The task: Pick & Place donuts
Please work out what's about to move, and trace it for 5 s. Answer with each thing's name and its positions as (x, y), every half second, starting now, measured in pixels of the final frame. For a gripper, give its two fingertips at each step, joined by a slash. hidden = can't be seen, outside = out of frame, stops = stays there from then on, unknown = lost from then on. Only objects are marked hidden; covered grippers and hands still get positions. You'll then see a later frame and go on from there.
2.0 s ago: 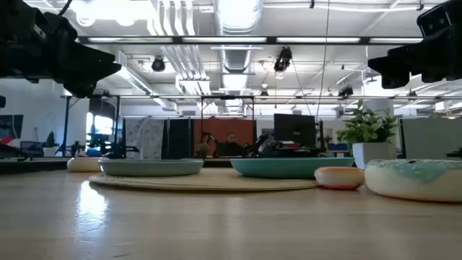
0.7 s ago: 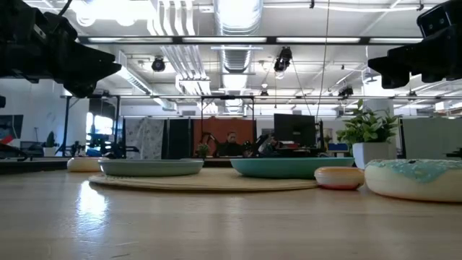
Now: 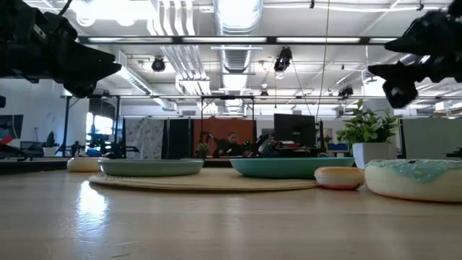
robot's left gripper: (117, 72)/(113, 66) (117, 72)/(113, 66) (117, 72)/(113, 66) (117, 72)/(113, 66) (117, 72)/(113, 66) (117, 72)/(113, 66) (117, 72)/(113, 66) (117, 72)/(113, 66) (117, 72)/(113, 66) (117, 72)/(113, 66) (120, 62)/(119, 52)
robot's right gripper: (382, 50)/(370, 71) (357, 62)/(356, 84) (339, 108)/(350, 123) (348, 136)/(368, 141) (342, 152)/(359, 155) (341, 164)/(357, 166) (334, 165)/(343, 167) (337, 167)/(338, 167) (301, 137)/(301, 137) (257, 118)/(257, 118) (204, 129)/(204, 129)

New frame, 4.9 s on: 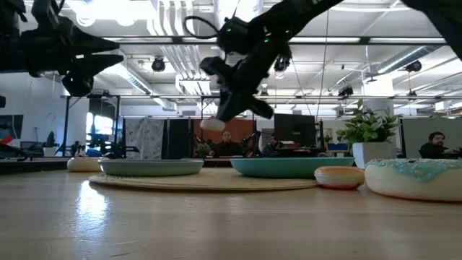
small white donut: (213, 124) (189, 145) (173, 162) stops
robot's left gripper: (120, 61)/(119, 52) (120, 63)/(119, 53) (120, 63)/(119, 54) (120, 63)/(119, 54) (120, 63)/(119, 54) (121, 64)/(119, 54) (120, 64)/(119, 53) (121, 65)/(120, 54) (125, 68)/(126, 58) (134, 69)/(136, 58) (135, 70)/(136, 59)
robot's right gripper: (213, 125)/(213, 125) (185, 150)/(185, 150) (185, 157)/(191, 160) (208, 126)/(219, 130) (256, 149)/(267, 150) (260, 154)/(268, 155) (254, 153)/(262, 154) (249, 149)/(255, 152) (253, 148)/(260, 150) (265, 155)/(271, 156) (258, 161)/(264, 162)

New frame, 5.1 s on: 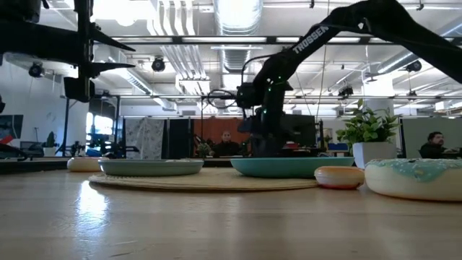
small pale-frosted donut: hidden hidden (214, 86) (189, 18) hidden hidden hidden hidden hidden hidden hidden
robot's left gripper: (135, 70)/(136, 59) (134, 71)/(136, 61) (134, 72)/(136, 62) (130, 6)/outside outside outside outside outside outside outside outside
robot's right gripper: (261, 166)/(267, 167) (257, 166)/(257, 166) (224, 106)/(224, 106) (189, 5)/(189, 5) outside outside outside outside outside outside outside

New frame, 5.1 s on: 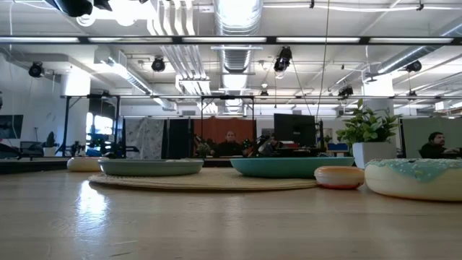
small pale-frosted donut: hidden hidden hidden hidden hidden hidden hidden (175, 142) (173, 157) (174, 162) (175, 164)
robot's left gripper: outside outside outside outside outside outside (159, 86)/(159, 86) (164, 140)/(164, 140) (166, 157)/(171, 154) (145, 123)/(151, 116) (35, 106)/(34, 98)

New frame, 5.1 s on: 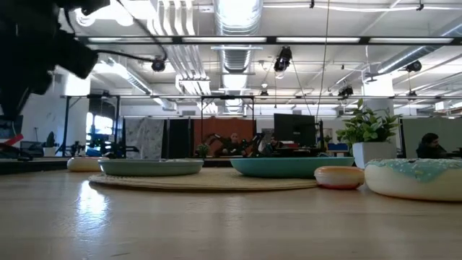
small red-frosted donut: hidden hidden hidden hidden (121, 12) hidden hidden (164, 1) (170, 0) (174, 3) (178, 50)
robot's left gripper: (10, 113)/(10, 109) outside outside outside (108, 32)/(108, 32) outside outside outside outside outside (150, 27)/(151, 16)
robot's right gripper: outside outside outside outside outside outside/(190, 2) outside/(182, 2) outside outside/(169, 0) outside (197, 50)/(197, 50)

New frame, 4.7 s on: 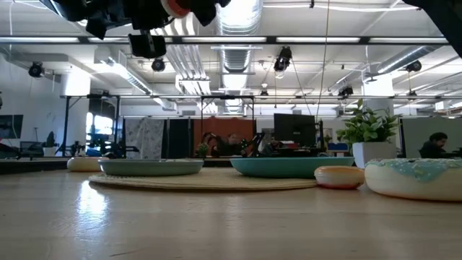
small red-frosted donut: (176, 5) (179, 80) (152, 134) (151, 154) (154, 160) (153, 162) stops
robot's left gripper: outside (136, 9)/outside outside outside outside outside (54, 83)/(51, 73) outside outside outside outside
robot's right gripper: (181, 5)/(181, 6) (180, 81)/(180, 82) (154, 136)/(154, 137) (151, 152)/(154, 155) (152, 155)/(161, 161) (191, 134)/(199, 140) (214, 70)/(218, 77) (260, 31)/(265, 48) (294, 21)/(298, 41) (291, 23)/(295, 42) (280, 30)/(285, 46)

